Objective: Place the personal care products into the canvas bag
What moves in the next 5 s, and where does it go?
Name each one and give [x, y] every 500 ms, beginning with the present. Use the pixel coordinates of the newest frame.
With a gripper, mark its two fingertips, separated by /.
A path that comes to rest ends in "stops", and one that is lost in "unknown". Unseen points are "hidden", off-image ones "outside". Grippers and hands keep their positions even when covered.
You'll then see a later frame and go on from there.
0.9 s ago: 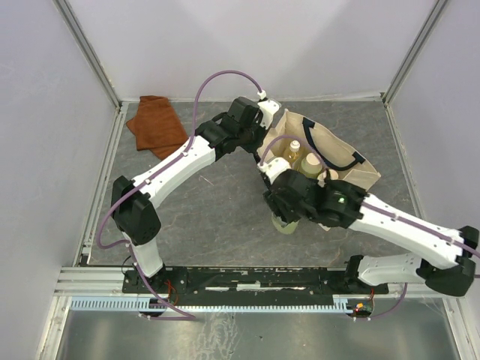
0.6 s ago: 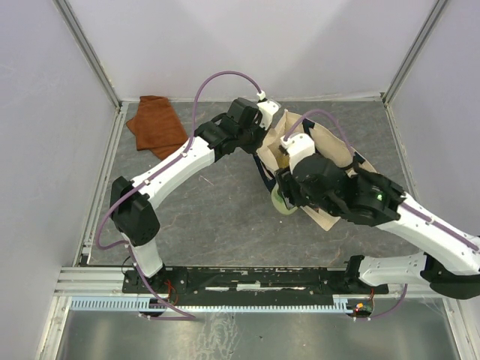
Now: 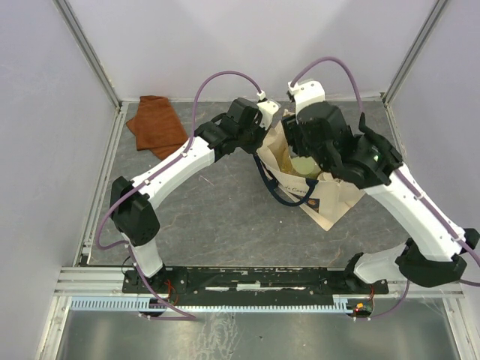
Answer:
pale green bottle: [305, 161] [330, 162] [341, 173] [342, 173] [345, 176] [348, 183] [346, 186] [344, 184] [335, 191] [334, 191] [327, 192]
beige bottle: [322, 185] [322, 185] [322, 185] [323, 184] [323, 184] [324, 184] [321, 184] [318, 184] [295, 189] stops
robot's right gripper: [292, 137]/[312, 129] [322, 145]/[341, 141] [336, 159]/[355, 157] [335, 152]/[355, 151] [338, 155]/[358, 154] [346, 171]/[366, 169] [343, 179]/[362, 177] [339, 174]/[356, 172] [328, 180]/[344, 179] [328, 184]/[343, 182] [326, 188]/[340, 186]

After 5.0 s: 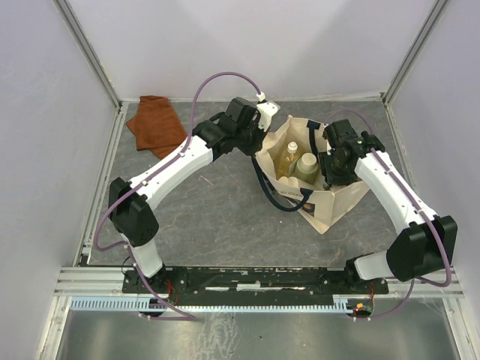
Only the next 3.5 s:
robot's left gripper: [260, 148]/[260, 148] [260, 147]/[260, 147] [259, 146]/[259, 146] [257, 146]/[257, 146] [235, 135]/[255, 150] [216, 130]/[239, 143] [172, 147]/[197, 151] [165, 160]/[191, 160]
robot's right gripper: [326, 188]/[340, 186] [325, 188]/[340, 186] [328, 170]/[350, 168] [326, 142]/[350, 138] [341, 127]/[369, 125] [360, 143]/[389, 147] [360, 166]/[386, 176] [356, 181]/[381, 192]

